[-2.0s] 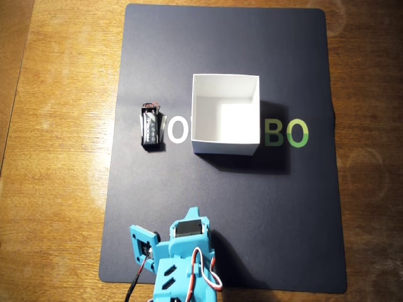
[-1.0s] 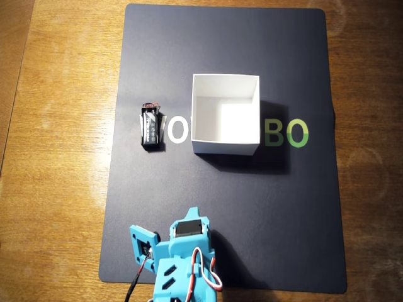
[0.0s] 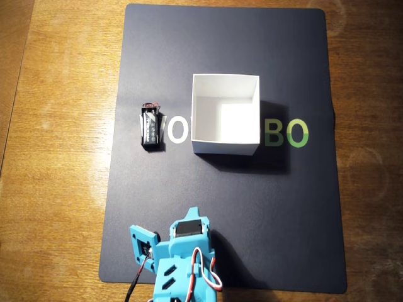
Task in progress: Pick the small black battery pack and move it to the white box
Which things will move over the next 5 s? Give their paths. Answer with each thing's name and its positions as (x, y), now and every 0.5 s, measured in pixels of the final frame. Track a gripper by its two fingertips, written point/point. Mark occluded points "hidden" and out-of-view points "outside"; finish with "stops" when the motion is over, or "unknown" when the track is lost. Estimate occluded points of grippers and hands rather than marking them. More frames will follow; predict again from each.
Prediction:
blue robot gripper: (194, 208)/(194, 213) (194, 208)/(194, 213) (194, 208)/(194, 213) (194, 208)/(194, 212) (192, 198)/(192, 202) (188, 173)/(189, 177) (182, 139)/(185, 144) (170, 81)/(175, 85) (145, 70)/(155, 74) (137, 91)/(153, 93) (131, 108)/(152, 109)

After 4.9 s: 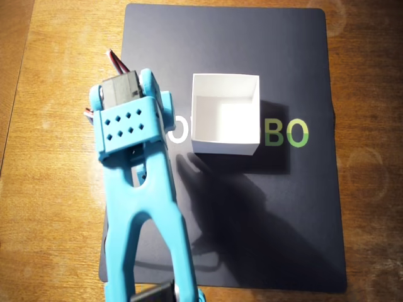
blue robot gripper: (131, 107)/(152, 108) (132, 111)/(155, 112) (134, 114)/(159, 115) (135, 118)/(161, 119) (133, 123)/(159, 123) (133, 126)/(159, 125) (134, 126)/(160, 124) stops

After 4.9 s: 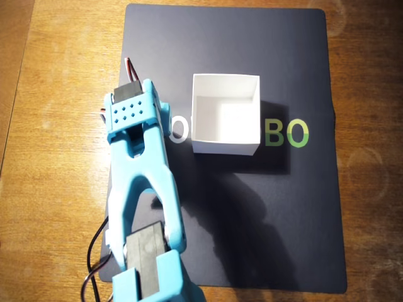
blue robot gripper: (135, 128)/(160, 124) (137, 128)/(160, 124) (139, 128)/(160, 124) (140, 128)/(160, 124) (140, 128)/(159, 124) (140, 128)/(160, 124) (136, 119)/(157, 116) (128, 114)/(151, 110) (131, 113)/(156, 110) (136, 123)/(160, 119) (141, 126)/(160, 123)

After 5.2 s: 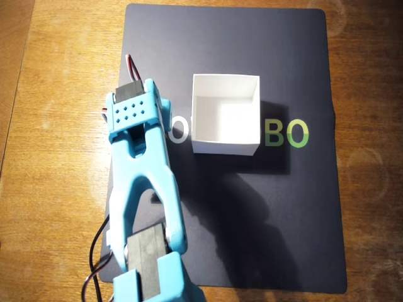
small black battery pack: hidden (149, 110) (135, 59) (207, 52) (241, 106) (235, 105) (230, 105) (225, 108) (219, 110) stops
blue robot gripper: (142, 126)/(160, 123) (140, 110)/(157, 108) (125, 57)/(145, 56) (199, 45)/(216, 55) (234, 97)/(249, 107) (228, 97)/(244, 107) (223, 93)/(241, 106) (205, 79)/(223, 102) (183, 72)/(199, 104) (190, 114)/(199, 143) (198, 155)/(198, 183)

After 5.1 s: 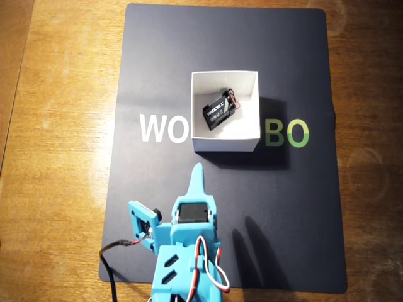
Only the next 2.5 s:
blue robot gripper: (199, 164)/(198, 191) (200, 179)/(200, 191) (200, 196)/(200, 201) (199, 206)/(199, 211) stops

